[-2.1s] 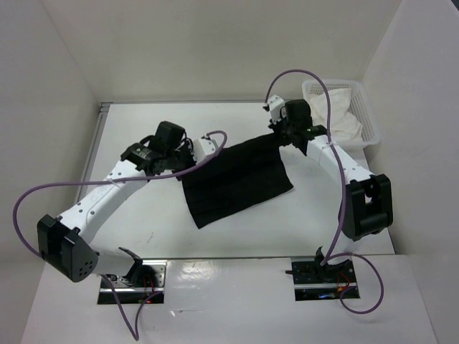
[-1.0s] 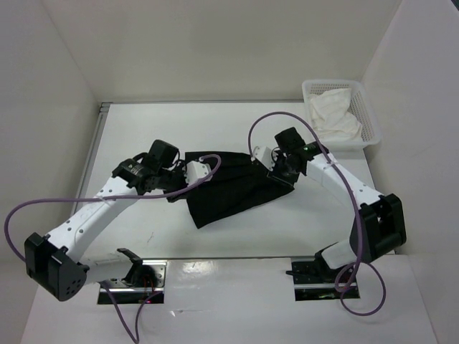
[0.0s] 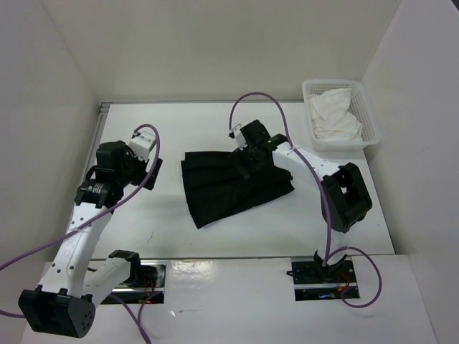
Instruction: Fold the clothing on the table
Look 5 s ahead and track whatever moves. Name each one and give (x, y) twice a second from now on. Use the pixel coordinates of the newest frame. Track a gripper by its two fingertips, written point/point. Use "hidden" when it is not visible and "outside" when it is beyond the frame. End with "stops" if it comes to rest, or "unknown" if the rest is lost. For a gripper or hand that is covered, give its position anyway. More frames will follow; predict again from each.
robot's left gripper: (132, 162)/(156, 173) (131, 161)/(156, 172) (131, 161)/(156, 172) (131, 161)/(156, 172) (141, 162)/(164, 175) (157, 165)/(177, 177) (155, 163)/(176, 175) (166, 149)/(186, 160) (175, 155)/(191, 166) (175, 155)/(188, 166) (183, 162)/(193, 175)
robot's right gripper: (244, 173)/(261, 159) (247, 175)/(265, 161) (248, 183)/(265, 167) (249, 204)/(262, 185) (247, 199)/(260, 178) (254, 186)/(272, 173) (250, 185)/(268, 173) (249, 177)/(267, 165) (248, 175)/(267, 162) stops

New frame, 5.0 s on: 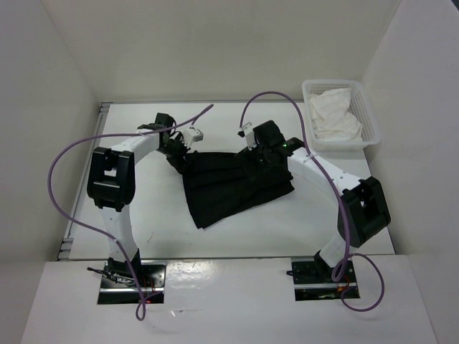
black skirt: (231, 184) (231, 184) (229, 185) (226, 185) (223, 185) (222, 185) (222, 185) (221, 185) (218, 185) (214, 186) (209, 191)
robot's left gripper: (182, 162)/(193, 175) (188, 164)/(192, 170) (189, 169)/(189, 169) (180, 170)/(180, 170) (179, 171)/(179, 171) (179, 174)/(179, 174) stops
robot's right gripper: (247, 174)/(266, 160) (247, 174)/(265, 160) (250, 171)/(269, 158) (264, 162)/(285, 154) (261, 170)/(279, 165) (268, 171)/(287, 168) (266, 172)/(281, 170) (268, 175)/(270, 174) (267, 172)/(269, 171) (256, 155)/(258, 153) (234, 166)/(236, 164)

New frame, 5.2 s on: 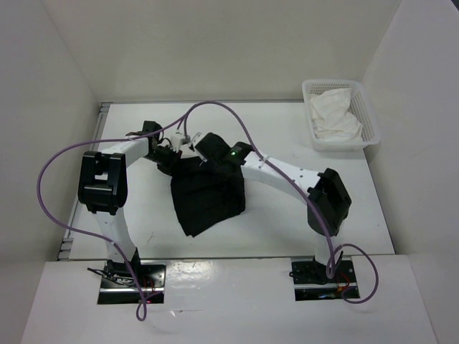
black skirt: (207, 192) (211, 196) (215, 195) (218, 193) (220, 194) (222, 196) (222, 196) (222, 196) (222, 193) (221, 186) (219, 180)
robot's right gripper: (224, 171)/(226, 168) (207, 171)/(209, 169) (238, 171)/(240, 168) (261, 176)/(263, 174) (269, 191)/(272, 188) (270, 196)/(285, 181) (259, 187)/(274, 173) (253, 203)/(267, 189) (254, 199)/(269, 188) (251, 181)/(266, 169) (246, 169)/(261, 157)

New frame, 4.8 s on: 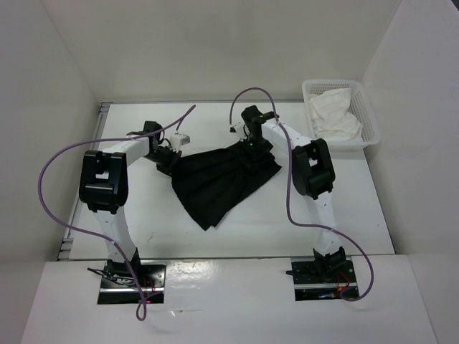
robot's left gripper: (179, 177)/(179, 177) (175, 166)/(175, 166) (174, 169)/(174, 169) (175, 171)/(175, 171) stops
robot's right gripper: (247, 170)/(262, 158) (254, 149)/(271, 140) (262, 170)/(277, 171) (261, 172)/(276, 174) (268, 164)/(286, 168) (265, 161)/(282, 165) (258, 163)/(274, 167) (259, 163)/(269, 166) (259, 163)/(268, 166) (259, 162)/(260, 162) (262, 160)/(262, 160)

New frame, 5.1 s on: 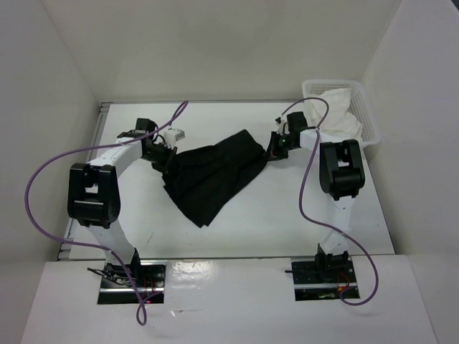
black skirt: (212, 175) (213, 175) (213, 175) (212, 174) (212, 173) (211, 173) (211, 174) (209, 175) (205, 180) (200, 189) (197, 194)
robot's right gripper: (263, 159)/(263, 159) (255, 153)/(265, 157) (252, 149)/(264, 155) (244, 144)/(257, 148) (247, 146)/(259, 150) (249, 150)/(260, 153) (252, 151)/(253, 151) (252, 152)/(253, 152) (250, 146)/(250, 146) (228, 158)/(229, 157) (209, 173)/(209, 173)

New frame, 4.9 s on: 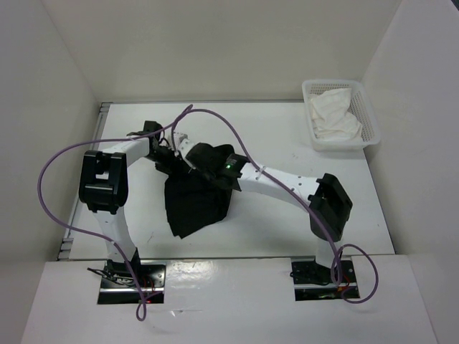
black skirt: (197, 193) (194, 197) (187, 200) (184, 201) (180, 200) (177, 200) stops
robot's left gripper: (178, 177)/(178, 177) (180, 177)/(180, 177) (181, 177)/(181, 177) (182, 177)/(182, 177) (177, 176)/(177, 176) (173, 167)/(174, 167) (135, 149)/(152, 153) (111, 155)/(136, 161) (154, 173)/(168, 191) (173, 189)/(182, 209) (167, 198)/(176, 217)
robot's right gripper: (211, 171)/(212, 171) (197, 183)/(197, 182) (183, 194)/(183, 194) (173, 200)/(173, 199) (154, 216)/(163, 195) (166, 224)/(177, 196) (215, 181)/(231, 159) (297, 136)/(325, 132) (301, 149)/(327, 146) stops

